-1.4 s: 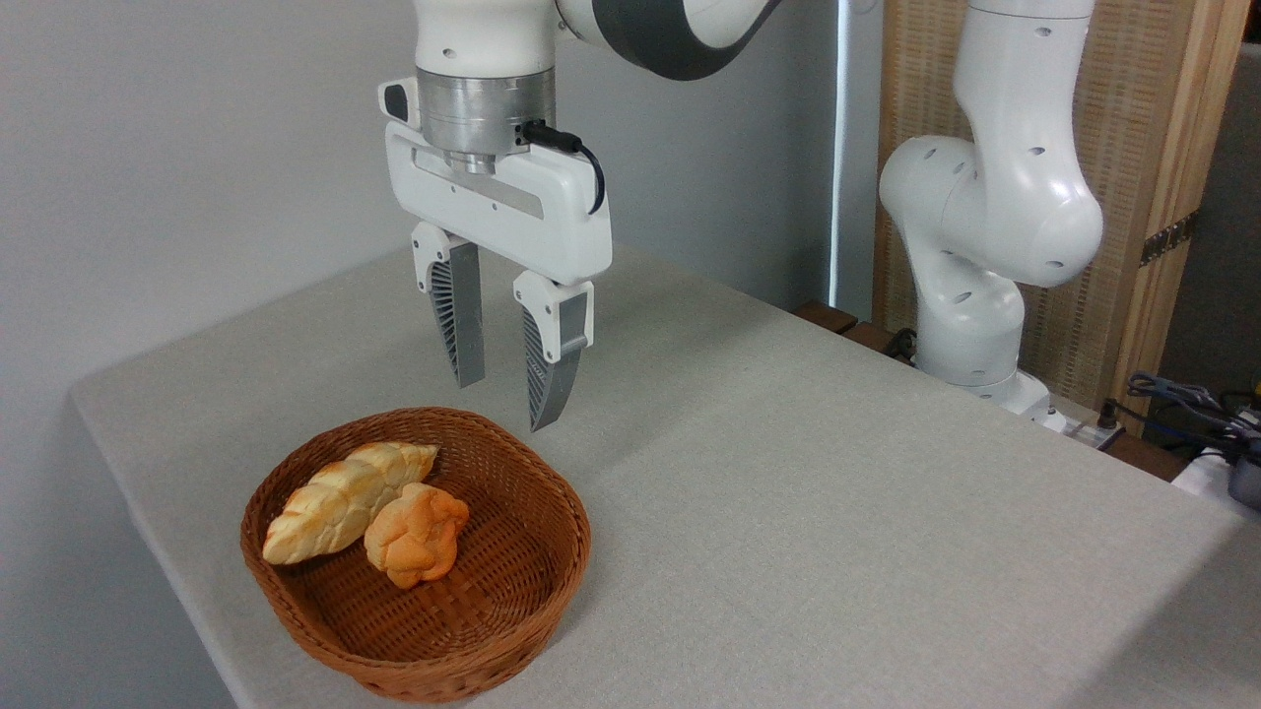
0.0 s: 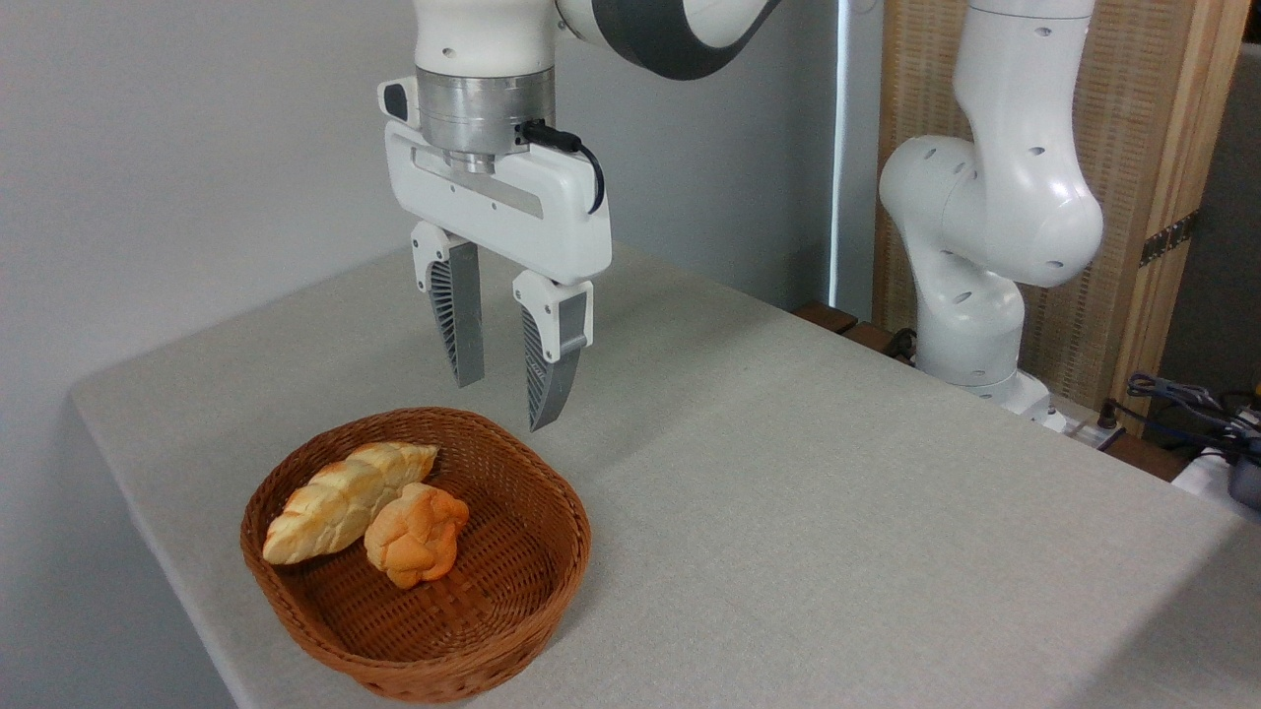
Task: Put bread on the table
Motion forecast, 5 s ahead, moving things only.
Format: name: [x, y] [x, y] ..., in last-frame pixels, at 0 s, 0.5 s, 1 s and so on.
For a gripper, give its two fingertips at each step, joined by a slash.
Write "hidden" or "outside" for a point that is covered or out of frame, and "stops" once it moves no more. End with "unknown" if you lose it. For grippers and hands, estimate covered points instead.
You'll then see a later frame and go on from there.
round orange bread roll: [416, 534] [416, 534] [416, 534] [416, 534] [414, 535] [412, 535] [449, 516] [545, 472] [625, 441] [635, 454] [646, 451]
robot gripper: [469, 384]/[542, 427] [451, 406]/[521, 451] [432, 428]/[501, 475] [415, 451]/[480, 500] [402, 481]/[457, 531] [396, 500]/[438, 542] [437, 486]/[467, 514] [530, 445]/[562, 470] [607, 416]/[640, 439] [605, 425]/[639, 450] [544, 386]/[592, 423]

